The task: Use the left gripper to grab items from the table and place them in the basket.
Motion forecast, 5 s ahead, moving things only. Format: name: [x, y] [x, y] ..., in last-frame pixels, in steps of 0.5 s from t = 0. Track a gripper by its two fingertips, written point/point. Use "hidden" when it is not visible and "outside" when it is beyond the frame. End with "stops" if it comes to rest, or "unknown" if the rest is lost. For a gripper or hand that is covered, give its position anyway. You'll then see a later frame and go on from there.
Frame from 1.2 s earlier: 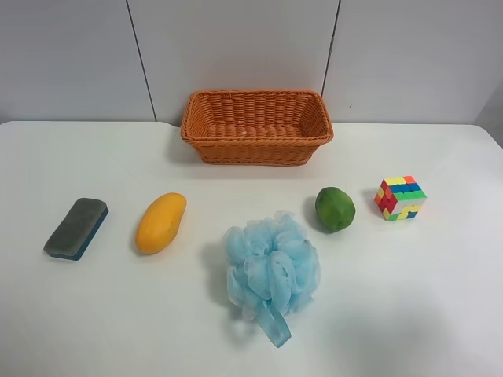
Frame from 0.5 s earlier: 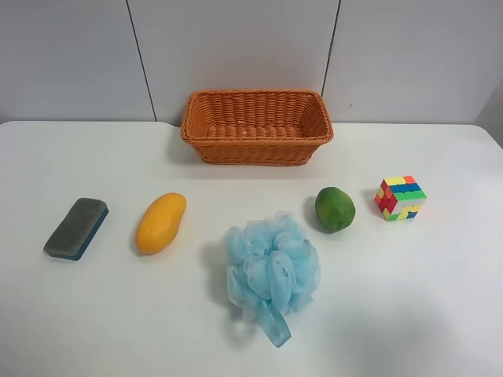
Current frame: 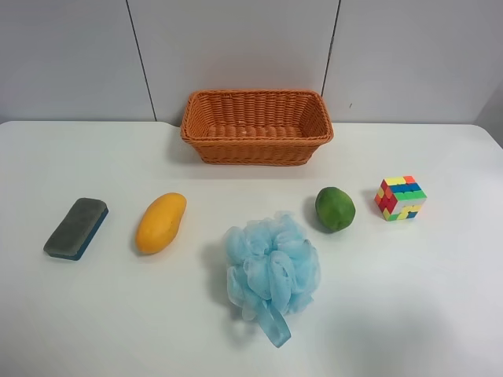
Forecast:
yellow mango: [161, 223] [161, 223] [161, 223] [161, 223] [161, 223] [162, 218] [173, 129] [219, 86] [245, 96] [255, 119] [258, 126]
black robot gripper: outside [124, 171]/[82, 148] [177, 228]/[137, 203] [182, 232]/[143, 211] [182, 235]/[147, 217] [182, 229]/[149, 211] [195, 141]/[160, 125] [238, 98]/[207, 84] [261, 110]/[233, 97] [270, 123]/[238, 108] [262, 119]/[231, 100]

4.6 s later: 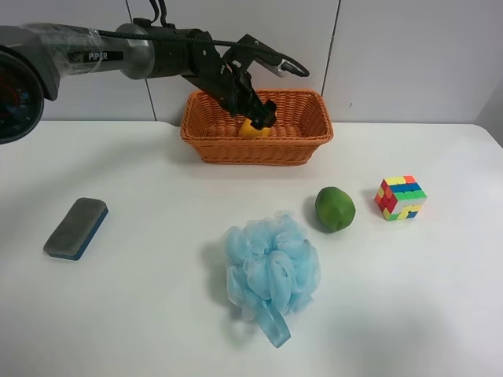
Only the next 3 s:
black robot gripper: [271, 124]/[238, 109] [259, 117]/[229, 97] outside outside outside outside outside

